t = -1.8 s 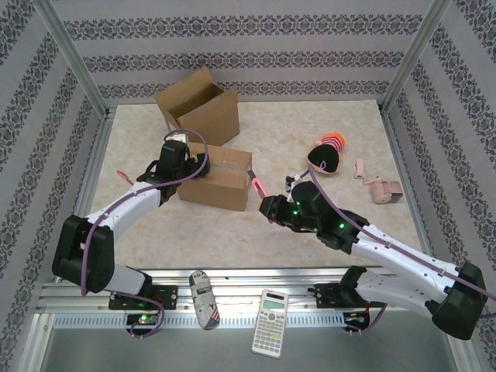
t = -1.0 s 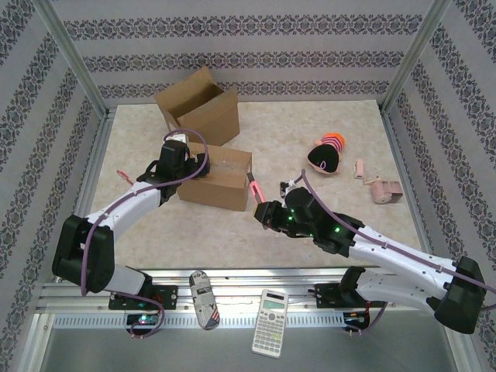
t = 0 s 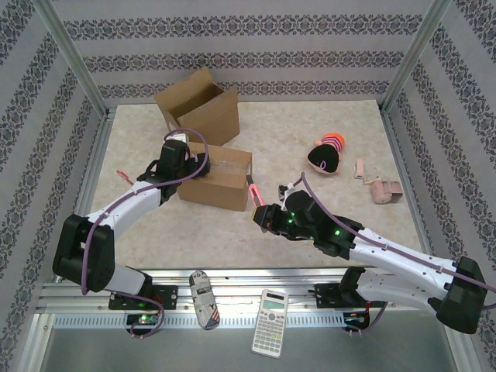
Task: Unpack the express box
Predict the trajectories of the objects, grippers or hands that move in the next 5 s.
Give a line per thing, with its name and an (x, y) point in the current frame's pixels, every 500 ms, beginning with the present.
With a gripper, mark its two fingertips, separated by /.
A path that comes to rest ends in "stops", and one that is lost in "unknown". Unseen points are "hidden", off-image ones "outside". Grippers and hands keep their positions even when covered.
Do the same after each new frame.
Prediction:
taped cardboard box: (213, 177) (213, 177) (213, 177) (213, 178) (213, 178) (211, 178) (220, 184) (228, 182) stops
open cardboard box: (199, 109) (199, 109) (199, 109) (199, 109) (199, 109) (199, 109) (199, 109) (187, 111) (179, 112) stops
pink utility knife: (257, 203) (257, 205) (260, 200) (263, 195) (259, 193) (258, 183) (257, 154) (240, 136) (238, 135) (261, 127) (284, 138)
robot's left gripper: (178, 163)/(203, 161) (178, 164)/(203, 161) (178, 163)/(204, 161) (176, 162)/(202, 160) (193, 132)/(216, 133) (196, 142)/(219, 146) (176, 157)/(200, 160) (177, 191)/(202, 193) (179, 184)/(206, 185) (183, 171)/(211, 171) (186, 165)/(213, 165)
robot's right gripper: (252, 216)/(255, 218) (251, 219)/(253, 221) (254, 224)/(257, 226) (273, 219)/(277, 220) (254, 212)/(258, 213) (248, 198)/(251, 200) (254, 168)/(257, 170) (226, 141)/(230, 143) (232, 146)/(235, 147) (253, 139)/(256, 141) (287, 140)/(289, 141)

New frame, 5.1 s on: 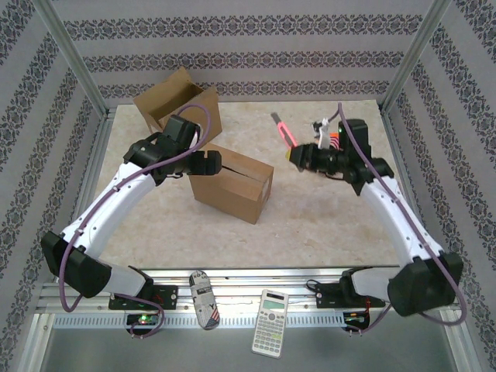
pink utility knife: (289, 142) (267, 177) (258, 177) (257, 173) (257, 173) (265, 181) (275, 190) (284, 200) (286, 202) stops
robot's left gripper: (188, 163)/(216, 164) (207, 150)/(232, 150) (216, 147)/(242, 148) (217, 150)/(243, 152) (218, 151)/(244, 153) (218, 151)/(244, 154) (194, 139)/(224, 140) (186, 152)/(212, 149) (194, 154)/(218, 153) (197, 157)/(219, 156) (197, 161)/(218, 159)
robot's right gripper: (286, 155)/(288, 156) (274, 197)/(276, 197) (262, 191)/(265, 190) (259, 187)/(262, 186) (260, 187)/(263, 187) (260, 188)/(264, 187) (275, 188)/(278, 188) (283, 212)/(285, 213) (284, 219)/(286, 221) (284, 218)/(286, 220) (282, 222)/(284, 223)

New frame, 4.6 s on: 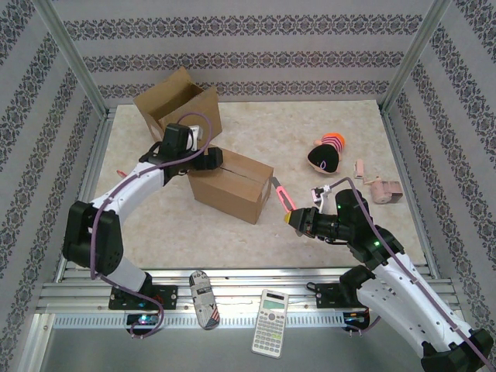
pink utility knife: (288, 205) (286, 205) (285, 204) (284, 204) (284, 205) (283, 205) (281, 205) (280, 203) stops
robot's right gripper: (285, 219)/(287, 220) (282, 222)/(284, 223) (282, 218)/(285, 220) (281, 216)/(283, 218) (280, 218)/(282, 220) (279, 218)/(282, 220) (277, 218)/(279, 219) (275, 216)/(277, 218) (274, 215)/(276, 217) stops

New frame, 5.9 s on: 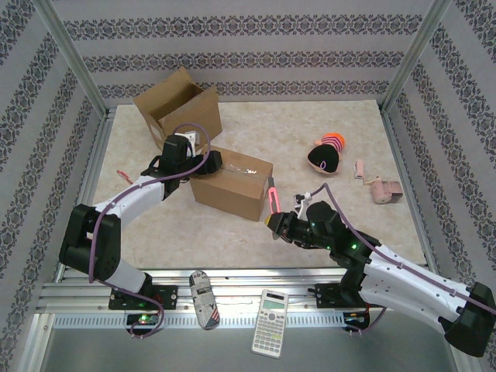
pink utility knife: (274, 207) (272, 209) (270, 212) (269, 215) (270, 219) (288, 183) (274, 160) (260, 160) (256, 156) (252, 154) (250, 152)
robot's left gripper: (199, 164)/(219, 162) (199, 164)/(219, 162) (199, 164)/(219, 162) (199, 164)/(219, 162) (200, 162)/(220, 160) (191, 147)/(216, 145) (237, 158)/(251, 166) (256, 142)/(264, 153) (260, 144)/(260, 144) (253, 144)/(254, 144) (249, 139)/(249, 139)
robot's right gripper: (265, 223)/(267, 224) (261, 225)/(263, 227) (259, 228)/(261, 230) (254, 236)/(256, 237) (259, 242)/(261, 243) (276, 206)/(278, 207) (266, 186)/(267, 186) (253, 189)/(254, 188) (249, 184)/(250, 183) (253, 178)/(257, 174) (253, 168)/(254, 166)

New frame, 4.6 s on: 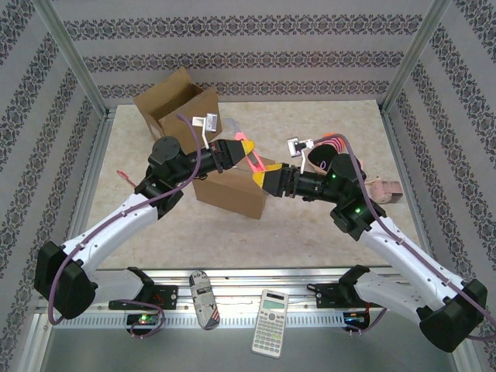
pink utility knife: (251, 154) (250, 152) (248, 150) (261, 150) (298, 170) (297, 195) (294, 205) (291, 201) (289, 199) stops
robot's left gripper: (251, 143)/(252, 143) (249, 138)/(249, 138) (248, 137)/(248, 137) (232, 142)/(245, 140) (189, 151)/(216, 149) (192, 151)/(217, 152) (197, 156)/(221, 157) stops
robot's right gripper: (253, 176)/(257, 172) (252, 166)/(254, 165) (250, 163)/(251, 162) (263, 162)/(263, 162) (298, 182)/(299, 183) (298, 205)/(299, 205) (296, 216)/(297, 217) (290, 209)/(291, 211) (289, 206)/(291, 208) (288, 204)/(290, 206) (285, 203)/(287, 205)

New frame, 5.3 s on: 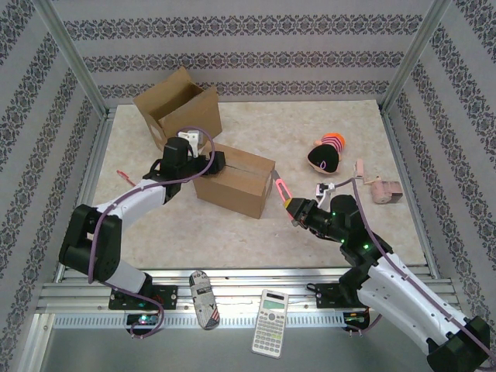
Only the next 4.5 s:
pink utility knife: (285, 197) (284, 199) (282, 202) (280, 204) (277, 208) (276, 209) (274, 212) (272, 215) (270, 220) (298, 209)
robot's right gripper: (284, 204)/(285, 206) (281, 206)/(283, 208) (279, 210)/(281, 213) (277, 212)/(279, 214) (272, 218)/(274, 220) (269, 221)/(271, 223) (266, 224)/(268, 226) (265, 227)/(267, 229) (265, 232)/(267, 233) (293, 221)/(295, 222)

